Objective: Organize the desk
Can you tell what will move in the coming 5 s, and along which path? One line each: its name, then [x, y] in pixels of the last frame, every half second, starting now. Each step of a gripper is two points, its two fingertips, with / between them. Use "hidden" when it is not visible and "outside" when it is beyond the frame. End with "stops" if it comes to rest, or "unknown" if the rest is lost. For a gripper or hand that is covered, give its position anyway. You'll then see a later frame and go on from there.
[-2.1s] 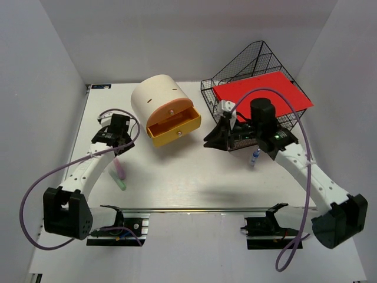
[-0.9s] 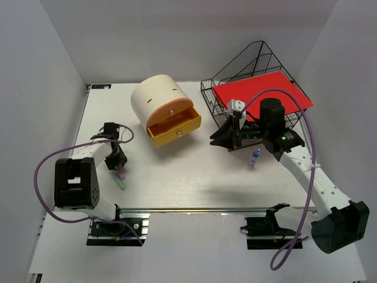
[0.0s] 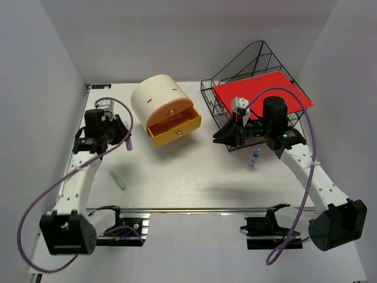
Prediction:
pink highlighter: [127, 139] [152, 122] [172, 116] [167, 117] hidden [171, 126] stops
green highlighter: [117, 180] [117, 180] [117, 180] [117, 180] [117, 180] [117, 180] [117, 180] [117, 180] [117, 180] [118, 179] [127, 168]
robot's left gripper: [125, 135]/[130, 134] [149, 104]/[153, 106] [172, 114]/[177, 117] [168, 113]/[172, 116] [166, 115]/[173, 122] [162, 111]/[162, 111] [117, 150]/[136, 139] [108, 171]/[120, 162] [110, 180]/[120, 171] [112, 180]/[119, 174] [117, 174]/[119, 171]
robot's right gripper: [213, 140]/[213, 136] [214, 138]/[214, 135] [216, 136]/[216, 133] [217, 135]/[218, 132] [218, 135]/[218, 132] [218, 133]/[218, 133] stops

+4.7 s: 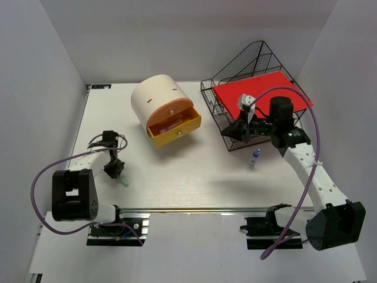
green highlighter: [119, 178] [134, 158] [150, 138] [165, 118] [167, 119] [169, 124] [171, 128] [171, 128] [171, 128] hidden hidden
robot's left gripper: [115, 177]/[117, 175] [128, 151]/[130, 149] [149, 119]/[151, 120] [167, 113]/[169, 115] [167, 111]/[170, 114] [169, 111]/[170, 112] [165, 126]/[169, 130] [142, 137]/[142, 137] [132, 138]/[137, 139] [130, 138]/[137, 139] [128, 138]/[141, 140]
robot's right gripper: [220, 132]/[220, 132] [221, 132]/[221, 132] [221, 132]/[221, 132] [223, 130]/[223, 130] [225, 129]/[225, 129] [225, 132]/[225, 131] [215, 142]/[215, 142] [189, 142]/[189, 142] [191, 129]/[191, 129] [186, 122]/[186, 122] [182, 119]/[182, 119]

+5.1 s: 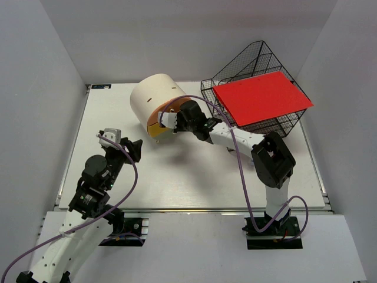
robot's left gripper: [128, 137]/[141, 140] [130, 137]/[145, 140] [133, 137]/[148, 141] [161, 146]/[163, 146] [171, 143]/[179, 142] [172, 142]/[182, 139] [171, 140]/[180, 138] [169, 136]/[177, 134] [166, 133]/[174, 132] [169, 131]/[173, 130] [170, 132]/[174, 131]
robot's right gripper: [181, 119]/[181, 119] [176, 124]/[176, 124] [175, 121]/[175, 121] [186, 136]/[193, 117] [203, 117]/[203, 116] [211, 112]/[211, 112] [213, 111]/[213, 111] [215, 110]/[215, 110] stops

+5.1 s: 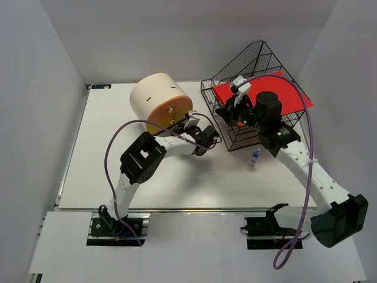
round cream drawer organizer: [161, 106] [165, 108] [167, 110] stops
yellow drawer: [170, 120] [174, 123] [175, 125] stops
grey drawer: [173, 131] [176, 134] [178, 137] stops
robot's left gripper: [172, 133]/[176, 133] [176, 138]/[180, 137] [177, 142]/[181, 141] [178, 143]/[182, 143] [178, 144]/[187, 143] [177, 141]/[190, 140] [159, 140]/[160, 140] [134, 144]/[151, 147] stops
robot's right gripper: [216, 110]/[216, 110] [216, 110]/[216, 110] [216, 110]/[216, 110] [216, 111]/[216, 111] [214, 113]/[216, 111] [210, 122]/[215, 112] [223, 120]/[225, 115] [244, 158]/[251, 146] [253, 165]/[266, 154] [252, 162]/[263, 152] [250, 161]/[260, 152]

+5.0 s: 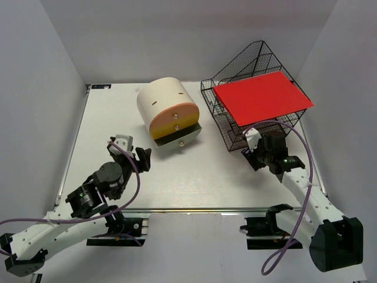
small clear bottle with blue cap: hidden hidden [247, 161] [233, 156] [224, 163] [220, 166] [218, 164] [216, 164] hidden hidden hidden
robot's left gripper: [133, 146]/[150, 148] [134, 146]/[150, 149] [154, 149]/[171, 158] [188, 167]/[196, 186] [205, 167]/[210, 186] [212, 162]/[217, 179] [215, 168]/[217, 175] [213, 168]/[215, 176] [191, 159]/[195, 166] [178, 139]/[182, 145] [172, 135]/[176, 141]
robot's right gripper: [250, 161]/[260, 152] [250, 159]/[255, 155] [245, 164]/[249, 159] [232, 160]/[232, 152] [224, 166]/[222, 158] [218, 173]/[216, 165] [215, 170]/[214, 162] [216, 175]/[214, 155] [218, 163]/[222, 142] [220, 156]/[220, 156] [220, 159]/[220, 159]

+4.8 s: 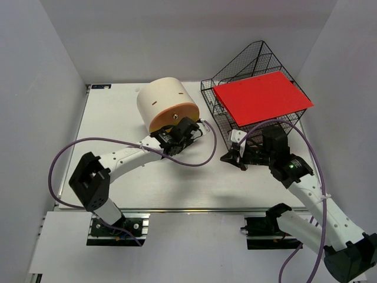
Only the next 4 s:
robot's left gripper: [173, 136]/[177, 142] [169, 132]/[173, 139] [167, 130]/[172, 139] [170, 130]/[170, 131] [155, 132]/[159, 134] [140, 139]/[156, 144] [129, 142]/[144, 147] [128, 144]/[145, 148] [132, 143]/[150, 149]
robot's right gripper: [220, 159]/[220, 159] [220, 160]/[220, 160] [219, 160]/[219, 160] [219, 164]/[219, 164] [213, 174]/[213, 174] [195, 159]/[195, 159] [187, 143]/[187, 143] [182, 134]/[182, 134] [187, 137]/[187, 137]

